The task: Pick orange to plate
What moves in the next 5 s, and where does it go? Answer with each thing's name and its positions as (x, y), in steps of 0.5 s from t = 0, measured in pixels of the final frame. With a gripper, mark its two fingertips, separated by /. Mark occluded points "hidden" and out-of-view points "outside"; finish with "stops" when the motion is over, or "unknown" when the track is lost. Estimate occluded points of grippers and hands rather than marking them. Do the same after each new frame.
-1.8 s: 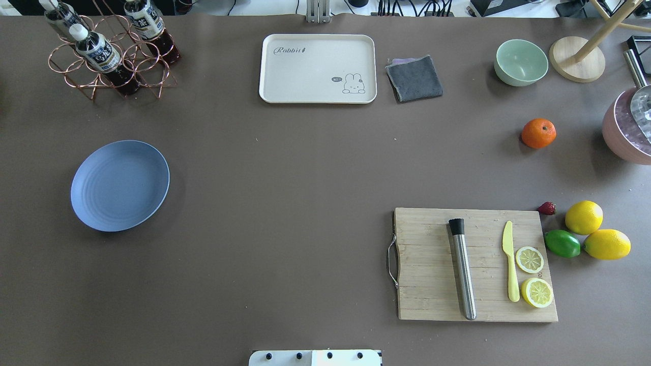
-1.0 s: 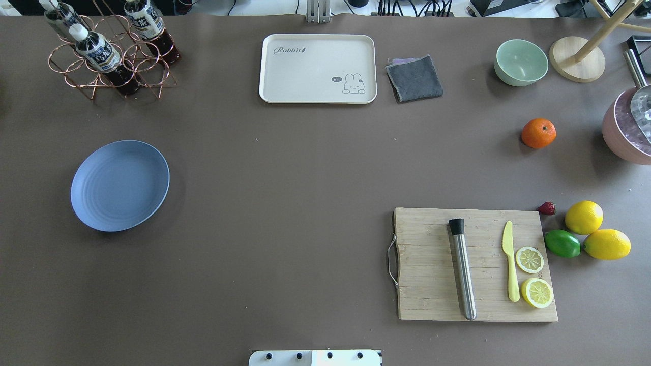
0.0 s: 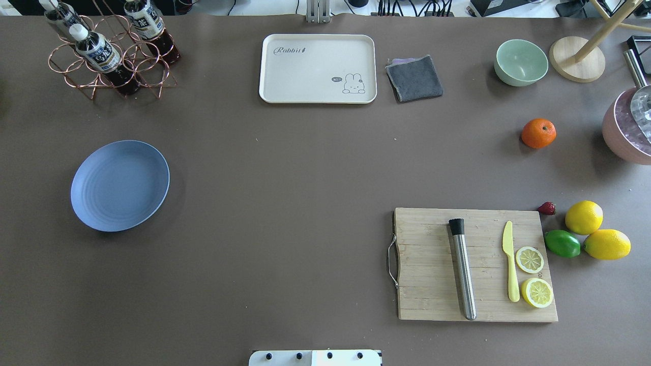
blue plate: (120, 186) (120, 186) (120, 186) (120, 186) (120, 186) (120, 186) (120, 186) (120, 186) (120, 186) (123, 186) (136, 182)
robot's left gripper: outside outside outside outside outside outside outside/(24, 163) (56, 177)/(86, 172) (77, 184)/(102, 181) (82, 188)/(100, 186) (93, 190)/(94, 190)

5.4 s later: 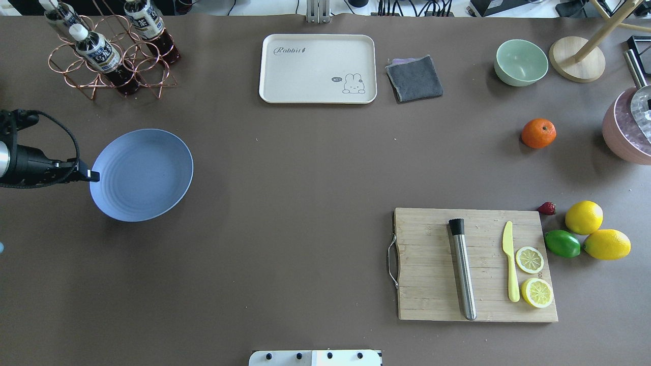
blue plate: (141, 175) (198, 170) (255, 165) (301, 173) (326, 191) (333, 200) (337, 210) stops
orange: (539, 133) (539, 133) (539, 133) (539, 133) (539, 133) (539, 133) (539, 133) (535, 130) (515, 120) (461, 130) (385, 164)
robot's left gripper: (100, 178)/(101, 177) (130, 150)/(131, 149) (193, 160)/(194, 159) (262, 193)/(264, 192) (282, 205)/(284, 204) (288, 210)/(289, 210) (291, 221)/(294, 220) (272, 220)/(304, 210) (254, 192)/(291, 185) (178, 127)/(217, 128) (108, 87)/(149, 94)
robot's right gripper: (648, 107)/outside (600, 101)/(638, 106) (556, 110)/(594, 112) (536, 114)/(572, 115) (528, 123)/(564, 122) (521, 129)/(557, 127) (520, 133)/(555, 131) (519, 133)/(551, 131) (508, 116)/(535, 115) (436, 126)/(466, 129) (369, 161)/(400, 165)

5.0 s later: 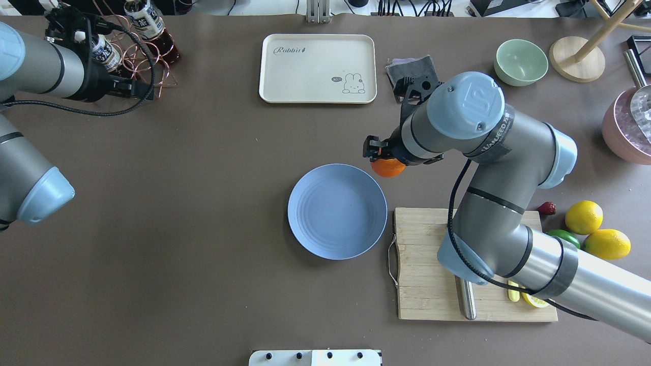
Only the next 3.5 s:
orange: (389, 161) (353, 198) (345, 204) (340, 205) stops
robot's left gripper: (112, 89)/(153, 95) (82, 88)/(123, 95) (69, 89)/(111, 95) (53, 89)/(94, 94) outside/(20, 109) outside outside outside
robot's right gripper: (373, 157)/(403, 161) (337, 197)/(367, 198) (325, 206)/(357, 207) (315, 194)/(353, 199) (366, 154)/(409, 160) (537, 112)/(581, 108) outside outside

